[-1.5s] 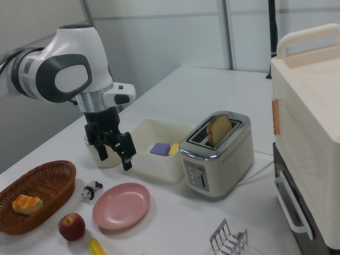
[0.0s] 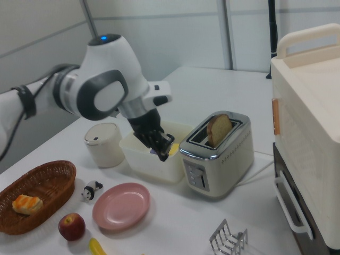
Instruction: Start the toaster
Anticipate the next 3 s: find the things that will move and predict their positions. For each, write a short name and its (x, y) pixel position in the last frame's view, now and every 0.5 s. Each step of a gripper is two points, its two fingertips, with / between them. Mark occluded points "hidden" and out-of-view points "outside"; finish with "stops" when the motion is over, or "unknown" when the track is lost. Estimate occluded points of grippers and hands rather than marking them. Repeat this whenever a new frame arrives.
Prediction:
gripper: (165, 159)/(164, 159) (194, 169)/(193, 169) (200, 184)/(200, 184) (204, 187)/(203, 187) (171, 166)/(171, 166) (142, 166)/(130, 163) (140, 169)/(117, 161)

